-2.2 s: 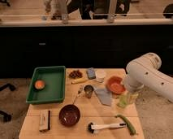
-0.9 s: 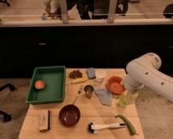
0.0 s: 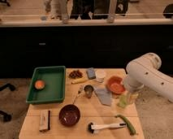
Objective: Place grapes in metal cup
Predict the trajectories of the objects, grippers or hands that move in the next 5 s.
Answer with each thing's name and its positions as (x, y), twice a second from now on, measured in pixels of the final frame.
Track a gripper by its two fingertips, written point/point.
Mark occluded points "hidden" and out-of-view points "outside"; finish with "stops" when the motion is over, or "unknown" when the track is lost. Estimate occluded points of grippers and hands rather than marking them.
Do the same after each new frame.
robot's right gripper: (129, 104)/(121, 83) (129, 103)/(120, 83) (119, 101)/(109, 82) (113, 97)/(103, 80) (104, 94)/(94, 78) (104, 94)/(93, 78) (102, 93)/(92, 77) (90, 86)/(81, 71) (87, 83)/(79, 69) (85, 83)/(79, 68) (85, 83)/(79, 68)

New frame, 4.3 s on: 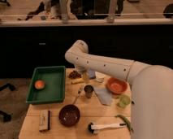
robot's right gripper: (87, 84)/(80, 69) (85, 83)/(79, 68) (85, 83)/(79, 68) (82, 81)/(78, 65) (81, 78)/(77, 63) (79, 78)/(76, 63) (78, 78)/(75, 64) (78, 78)/(76, 63) (77, 77)/(76, 63) (76, 77)/(74, 63) (75, 78)/(72, 65)

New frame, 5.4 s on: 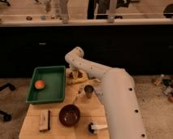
dark red grape bunch: (76, 74) (76, 74) (76, 74) (76, 74) (76, 74) (76, 74) (76, 74) (77, 73) (77, 72) (77, 70) (77, 68)
robot's right gripper: (74, 79)/(72, 65) (75, 79)/(72, 65) (75, 79)/(72, 65) (75, 79)/(72, 66) (75, 77)/(73, 69) (75, 73)/(74, 72) (75, 72)/(75, 71) (76, 71)/(75, 70) (76, 70)/(76, 69) (76, 68)/(76, 68) (76, 66)/(75, 65)

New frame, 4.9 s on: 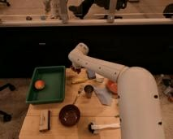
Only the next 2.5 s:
dark red grape bunch: (77, 69) (77, 68) (78, 66) (79, 67) (80, 68) (81, 69)
robot's right gripper: (76, 66)/(75, 65) (76, 65)/(76, 64) (77, 64)/(77, 63) (79, 64)/(79, 63) (80, 65)/(80, 64) (81, 67)/(81, 66)

